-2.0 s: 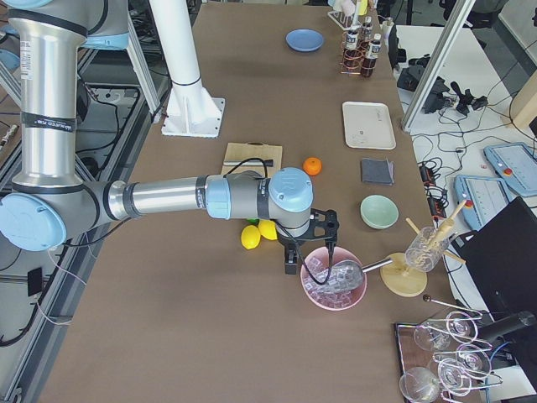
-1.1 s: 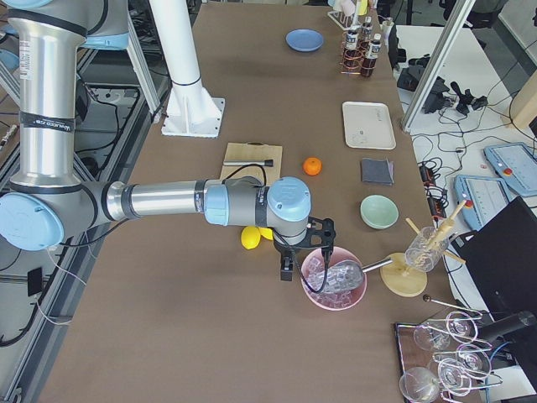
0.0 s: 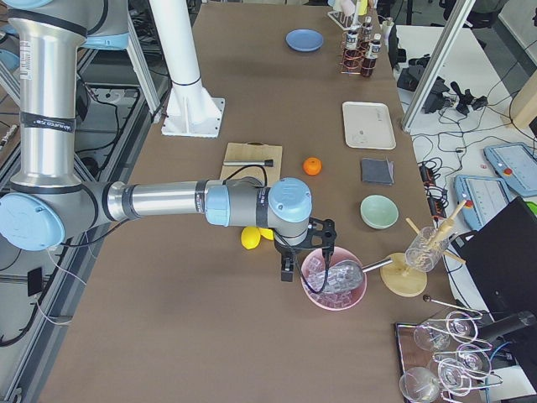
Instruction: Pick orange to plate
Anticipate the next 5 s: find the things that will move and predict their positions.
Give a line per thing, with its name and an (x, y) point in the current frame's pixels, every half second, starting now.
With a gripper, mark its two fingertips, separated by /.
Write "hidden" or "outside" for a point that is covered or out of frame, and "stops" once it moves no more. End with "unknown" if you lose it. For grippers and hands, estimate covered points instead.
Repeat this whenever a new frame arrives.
robot's left gripper: outside outside outside outside outside outside outside outside (309, 7)/(305, 13) (307, 21)/(302, 26) (303, 26)/(299, 31)
robot's right gripper: (291, 244)/(288, 274) (290, 243)/(288, 274) (291, 243)/(288, 274) (292, 242)/(290, 273) (292, 242)/(290, 272) (292, 240)/(291, 271) (295, 238)/(294, 268) (304, 229)/(304, 259) (312, 220)/(311, 248) (317, 212)/(316, 240) (320, 210)/(319, 237)

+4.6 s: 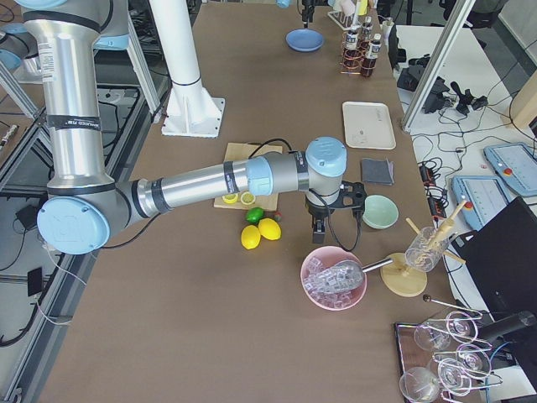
blue plate: (305, 39) (305, 39) (305, 39) (304, 40) (302, 41) (300, 49) (295, 67) (291, 85) (287, 101) (284, 112) (282, 121)
robot's left gripper: (306, 22)/(301, 28) (303, 27)/(298, 32) (301, 28)/(297, 33) (299, 32)/(298, 33) (300, 32)/(300, 33) (303, 28)/(303, 28) (303, 32)/(303, 32) (292, 58)/(292, 58) (284, 90)/(284, 91) (280, 103)/(280, 103) (284, 102)/(284, 104)
robot's right gripper: (318, 211)/(317, 239) (320, 210)/(319, 237) (320, 209)/(320, 237) (321, 208)/(320, 235) (322, 206)/(323, 234) (328, 203)/(330, 230) (335, 190)/(335, 214) (330, 170)/(327, 192) (330, 161)/(326, 182) (329, 160)/(325, 180) (327, 158)/(323, 178)

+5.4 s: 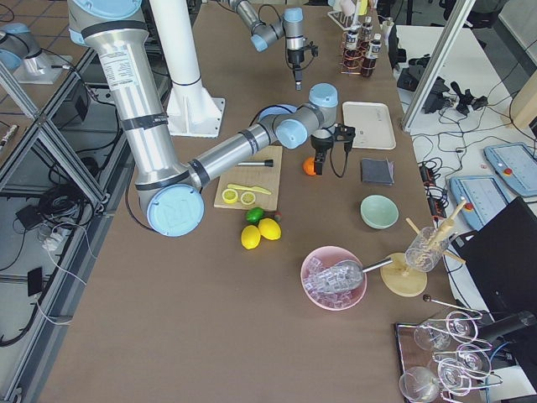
orange: (312, 166) (312, 166) (312, 166) (312, 166) (312, 166) (308, 148) (302, 120) (287, 115) (285, 117) stops
robot's left gripper: (294, 86)/(295, 91) (303, 74)/(303, 79) (309, 67)/(307, 73) (309, 66)/(308, 72) (310, 66)/(308, 71) (313, 61)/(309, 67) (318, 47)/(313, 54) (317, 41)/(312, 49) stops
robot's right gripper: (323, 155)/(319, 174) (316, 148)/(314, 165) (316, 151)/(315, 167) (313, 158)/(311, 173) (312, 159)/(311, 173) (316, 143)/(314, 156) (303, 115)/(300, 127) (288, 111)/(285, 121) (285, 111)/(283, 121) (284, 115)/(282, 125) (292, 106)/(289, 119)

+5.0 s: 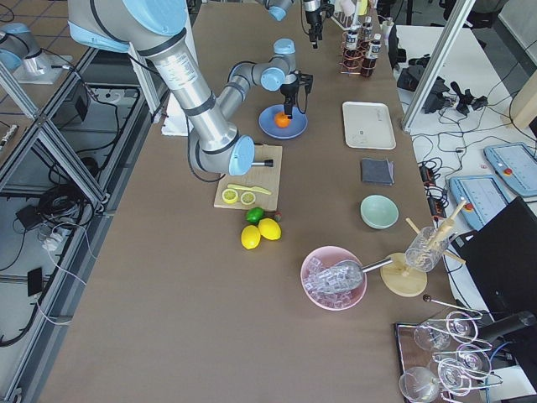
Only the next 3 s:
robot's left gripper: (317, 40)/(313, 48) (314, 25)/(309, 33) (312, 5)/(306, 14) outside/(304, 2) outside outside outside
robot's right gripper: (293, 105)/(290, 119) (311, 109)/(308, 124) (321, 153)/(324, 173) (309, 214)/(316, 239) (293, 260)/(297, 290) (290, 268)/(292, 299) (292, 267)/(294, 298)

